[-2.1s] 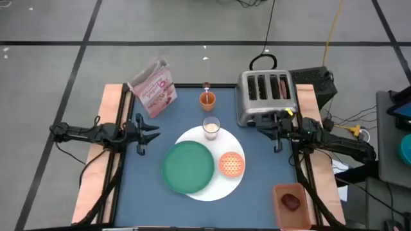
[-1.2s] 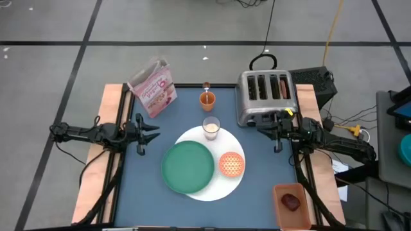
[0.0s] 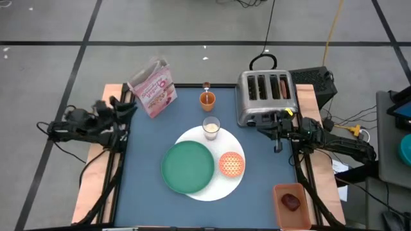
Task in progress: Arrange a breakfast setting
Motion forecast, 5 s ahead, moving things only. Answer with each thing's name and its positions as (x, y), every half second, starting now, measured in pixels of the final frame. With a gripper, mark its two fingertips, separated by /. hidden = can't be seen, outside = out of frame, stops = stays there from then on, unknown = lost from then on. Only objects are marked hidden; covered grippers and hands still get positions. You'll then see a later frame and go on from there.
robot's left gripper: (138, 103)/(139, 108) (132, 86)/(135, 90) (126, 71)/(130, 76) (132, 69)/(138, 74) (141, 76)/(146, 80) (142, 73)/(147, 76) (141, 75)/(145, 78) (142, 81)/(146, 84) (146, 84)/(150, 88) stops

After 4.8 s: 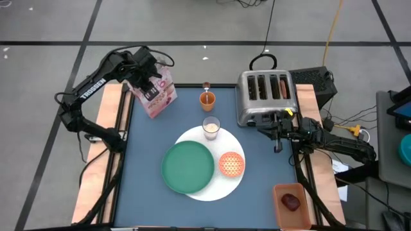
pink cereal box: (153, 89) (153, 89) (153, 88) (153, 87) (153, 87) (153, 87) (156, 86) (163, 81) (169, 77) (171, 82) (175, 84)
robot's left gripper: (145, 84)/(149, 89) (144, 86)/(147, 90) (145, 88)/(146, 88) (145, 88)/(146, 88) (145, 88)/(145, 88) (145, 88)/(145, 88) (145, 83)/(145, 83) (149, 77)/(149, 77) (151, 76)/(151, 76) (153, 80)/(153, 80) (157, 82)/(157, 82)
robot's right gripper: (257, 131)/(257, 130) (257, 131)/(257, 130) (257, 131)/(257, 130) (257, 131)/(257, 130) (257, 131)/(257, 130) (257, 131)/(257, 130) (257, 131)/(257, 130) (257, 130)/(257, 130) (260, 126)/(260, 121) (267, 121)/(267, 109) (258, 111)/(261, 99)

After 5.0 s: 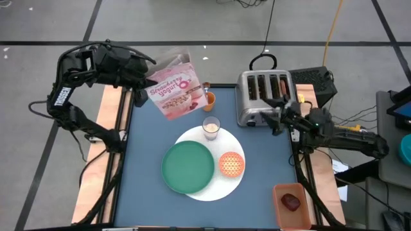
pink cereal box: (175, 84) (178, 88) (179, 91) (180, 91) (182, 92) (188, 99) (195, 101) (198, 100) (200, 99) stops
robot's left gripper: (157, 82)/(157, 82) (159, 86)/(159, 86) (160, 89)/(160, 89) (161, 89)/(161, 89) (163, 91)/(163, 91) (171, 97)/(171, 97) (176, 97)/(176, 97) (179, 96)/(179, 96) (181, 96)/(181, 96) (184, 95)/(184, 95) (184, 93)/(184, 95)
robot's right gripper: (260, 112)/(262, 100) (239, 106)/(244, 94) (225, 104)/(228, 91) (221, 101)/(224, 88) (221, 105)/(224, 89) (222, 114)/(221, 99) (225, 122)/(220, 107) (223, 122)/(219, 107) (222, 123)/(218, 107) (222, 121)/(219, 110) (221, 119)/(219, 111)

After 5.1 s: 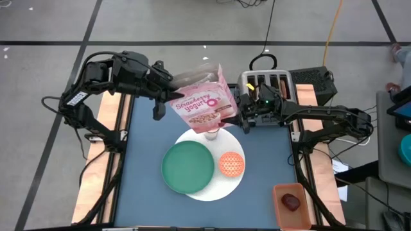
pink cereal box: (203, 99) (202, 97) (203, 91) (210, 85) (217, 80) (218, 79) (218, 79) (219, 78) (226, 76) (229, 75) (229, 75)
robot's left gripper: (183, 92)/(184, 95) (175, 80)/(176, 87) (148, 78)/(149, 85) (164, 106)/(164, 113) (172, 114)/(172, 119) (172, 109)/(173, 114) (172, 108)/(174, 118) (173, 108)/(176, 123) (187, 106)/(189, 122) (192, 100)/(195, 116) (207, 95)/(208, 111)
robot's right gripper: (221, 119)/(219, 111) (221, 119)/(219, 111) (221, 113)/(220, 105) (223, 108)/(221, 99) (226, 105)/(224, 96) (225, 105)/(223, 96) (225, 105)/(223, 96) (225, 105)/(223, 96) (227, 104)/(225, 94) (229, 101)/(227, 91) (228, 101)/(227, 91)

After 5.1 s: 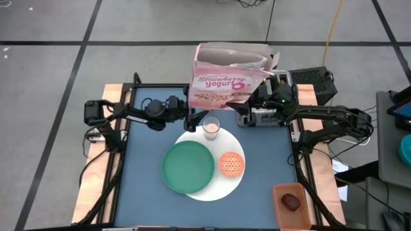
pink cereal box: (229, 76) (227, 76) (225, 76) (225, 76) (226, 76) (226, 75) (226, 73) (226, 73) (219, 71) (201, 72) (194, 91)
robot's left gripper: (208, 95)/(208, 112) (207, 90)/(209, 108) (208, 89)/(209, 105) (208, 88)/(209, 105) (208, 90)/(209, 103) (208, 90)/(209, 102) (208, 90)/(209, 102) (207, 90)/(209, 101) (205, 87)/(207, 99) (189, 87)/(191, 98) (177, 100)/(176, 111)
robot's right gripper: (228, 101)/(227, 91) (227, 101)/(226, 91) (226, 102)/(225, 92) (226, 102)/(225, 92) (226, 102)/(225, 92) (226, 102)/(225, 92) (225, 101)/(225, 91) (225, 99)/(225, 89) (224, 102)/(224, 87) (232, 102)/(232, 87) (238, 105)/(238, 91)

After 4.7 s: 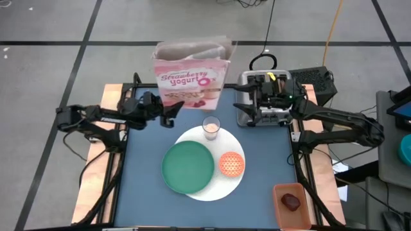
pink cereal box: (192, 73) (196, 103) (199, 133) (199, 142) (199, 148) (196, 149) (193, 150) (192, 153) (192, 155) (195, 155) (198, 154)
robot's left gripper: (183, 90)/(184, 101) (176, 108)/(174, 119) (177, 133)/(173, 144) (176, 140)/(173, 150) (175, 146)/(172, 155) (172, 144)/(170, 153) (169, 144)/(168, 153) (167, 145)/(166, 154) (168, 148)/(167, 157) (169, 147)/(169, 156) (171, 144)/(171, 154)
robot's right gripper: (235, 103)/(234, 88) (239, 107)/(239, 93) (238, 110)/(238, 96) stops

